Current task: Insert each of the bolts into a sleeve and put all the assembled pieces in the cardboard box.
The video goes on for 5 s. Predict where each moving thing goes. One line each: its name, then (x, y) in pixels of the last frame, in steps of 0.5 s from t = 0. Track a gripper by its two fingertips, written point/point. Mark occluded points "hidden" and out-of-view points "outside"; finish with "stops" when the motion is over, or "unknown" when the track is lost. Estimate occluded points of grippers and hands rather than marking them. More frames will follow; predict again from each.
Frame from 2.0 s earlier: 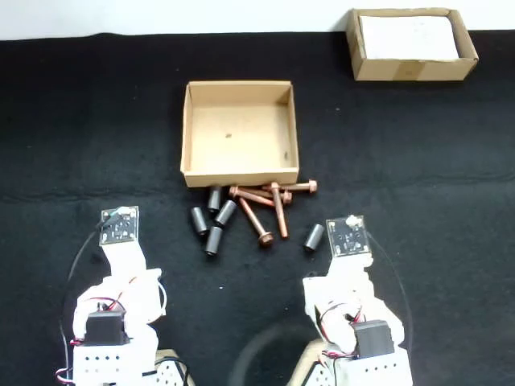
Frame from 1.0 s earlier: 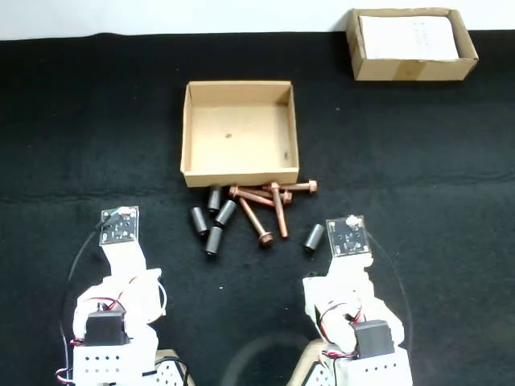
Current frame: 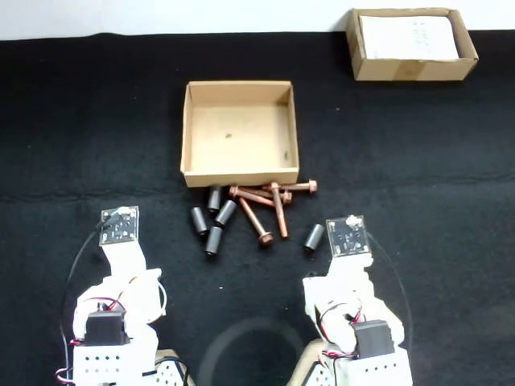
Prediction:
left gripper: (129, 281)/(135, 281) (131, 281)/(138, 281) (133, 274)/(140, 274) (127, 254)/(135, 254) (124, 236)/(132, 236) (147, 239)/(153, 238) (149, 250)/(156, 249) (158, 265)/(165, 264) stops
right gripper: (338, 281)/(332, 281) (338, 281)/(332, 281) (341, 277)/(334, 278) (348, 269)/(341, 269) (356, 259)/(349, 259) (381, 222)/(374, 222) (358, 213)/(347, 210) (334, 223)/(315, 218) (328, 228)/(306, 223) (316, 235)/(292, 231) (326, 237)/(305, 232)

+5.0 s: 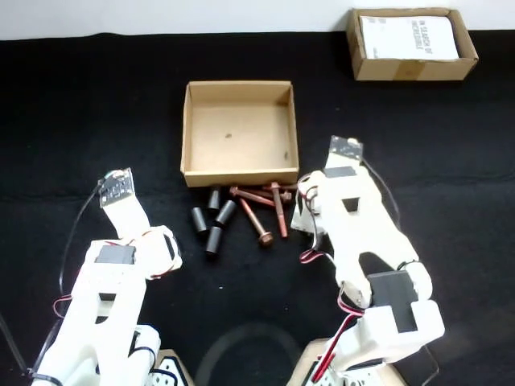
black sleeve: (314, 237) hidden hidden hidden hidden hidden hidden hidden hidden (348, 217) (299, 212)
copper bolt: (279, 210) (279, 210) (279, 210) (279, 210) (279, 210) (279, 210) (270, 208) (273, 194) (287, 181) (258, 175) (209, 167)
left gripper: (159, 265)/(166, 264) (159, 265)/(166, 264) (159, 265)/(166, 264) (182, 222)/(190, 221) (242, 196)/(264, 193) (262, 203)/(285, 198) (262, 204)/(276, 202) (267, 186)/(278, 186) (281, 171)/(292, 171) (253, 165)/(265, 166) (204, 165)/(216, 167)
right gripper: (326, 237)/(305, 232) (325, 236)/(313, 232) (336, 228)/(324, 226) (383, 236)/(371, 233) (405, 268)/(393, 264) (401, 273)/(389, 269) (401, 273)/(389, 269) (396, 268)/(383, 264) (378, 239)/(365, 237) (356, 214)/(340, 214) (307, 210)/(290, 211)

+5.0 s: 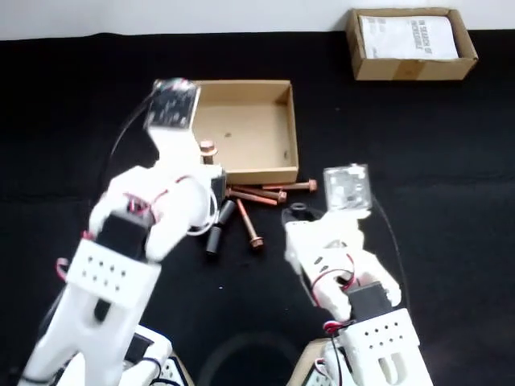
black sleeve: (299, 212) (271, 202) (271, 203) hidden hidden hidden hidden hidden (273, 194) (272, 157) hidden
copper bolt: (209, 167) (243, 157) (267, 160) (269, 160) (269, 167) (273, 168) (274, 169) (270, 182) (273, 193) (271, 154) hidden
left gripper: (204, 165)/(216, 167) (237, 152)/(250, 156) (262, 157)/(275, 161) (263, 153)/(277, 159) (264, 162)/(277, 167) (267, 163)/(281, 168) (268, 166)/(282, 170) (261, 181)/(282, 188) (230, 194)/(275, 210) (138, 186)/(156, 191) (89, 206)/(96, 206)
right gripper: (307, 210)/(290, 211) (279, 197)/(262, 201) (279, 198)/(262, 203) (279, 194)/(262, 200) (279, 194)/(262, 200) (280, 197)/(263, 201) (281, 194)/(264, 199) (280, 193)/(263, 198) (282, 187)/(265, 192) (279, 152)/(264, 157) (267, 147)/(257, 155)

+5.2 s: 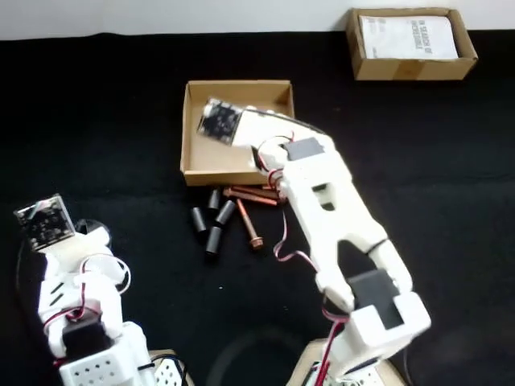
black sleeve: (214, 240) (214, 240) (214, 240) (214, 240) (214, 240) (214, 240) (214, 240) (217, 240) (219, 240) (241, 206) (276, 148)
left gripper: (81, 220)/(89, 220) (72, 225)/(78, 223) (72, 225)/(78, 223) (72, 225)/(78, 223) (72, 225)/(78, 223) (72, 225)/(78, 223) (72, 225)/(78, 223) (72, 225)/(78, 223) (72, 225)/(78, 223) (80, 227)/(86, 225) (93, 231)/(100, 229)
right gripper: (259, 152)/(253, 163) (249, 159)/(246, 173) (246, 159)/(239, 173) (239, 175)/(224, 182) (220, 215)/(199, 212) (209, 232)/(186, 231) (210, 240)/(187, 238) (216, 239)/(195, 237) (222, 239)/(203, 236) (247, 204)/(230, 200) (284, 145)/(271, 141)

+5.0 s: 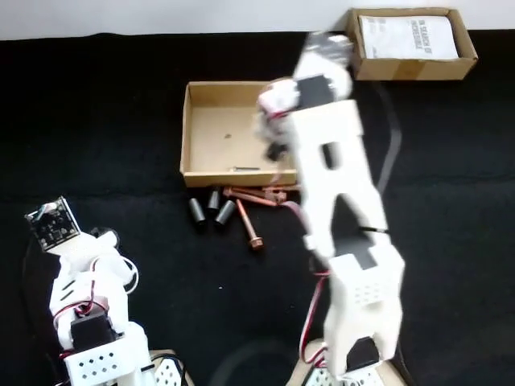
copper bolt: (249, 225) (249, 225) (249, 225) (249, 225) (249, 225) (249, 225) (249, 225) (250, 224) (255, 220) (261, 216) hidden
left gripper: (93, 231)/(100, 229) (140, 258)/(147, 259) (150, 267)/(146, 256) (177, 251)/(179, 230) (231, 220)/(236, 200) (253, 220)/(261, 201) (245, 211)/(254, 191) (249, 221)/(259, 201) (254, 224)/(262, 207) (278, 212)/(281, 202) (300, 173)/(304, 168)
right gripper: (284, 145)/(271, 141) (435, 175)/(426, 165) (502, 262)/(496, 251) (497, 298)/(491, 288) (491, 302)/(485, 292) (488, 307)/(482, 297) (485, 307)/(479, 297) (484, 307)/(478, 297) (484, 307)/(477, 296) (466, 291)/(459, 281) (414, 247)/(404, 239)

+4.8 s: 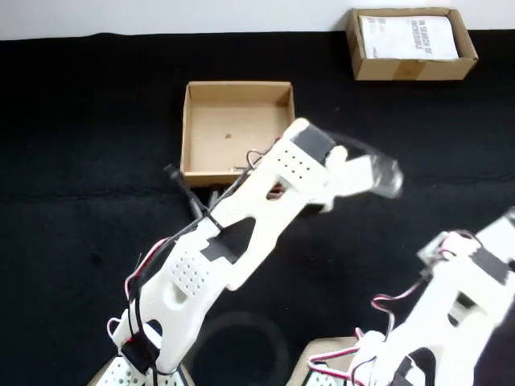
black sleeve: hidden hidden hidden (284, 193) (275, 212) (275, 211) (275, 213) (275, 213) (273, 207) (269, 183) (265, 158)
copper bolt: hidden hidden hidden (248, 138) (247, 131) (279, 150) (279, 162) (275, 176) (270, 189) hidden hidden
left gripper: (312, 201)/(311, 191) (282, 130)/(292, 135) (259, 137)/(271, 142) (240, 145)/(253, 150) (241, 133)/(255, 135) (273, 150)/(286, 154) (272, 161)/(285, 165) (269, 173)/(282, 178) (252, 186)/(266, 191) (194, 194)/(205, 196) (136, 201)/(144, 201)
right gripper: (442, 269)/(434, 259) (372, 215)/(360, 208) (332, 201)/(318, 199) (292, 188)/(275, 191) (283, 202)/(266, 207) (283, 200)/(266, 207) (284, 202)/(266, 208) (284, 202)/(266, 208) (281, 196)/(264, 202) (276, 174)/(261, 181) (272, 151)/(258, 159)

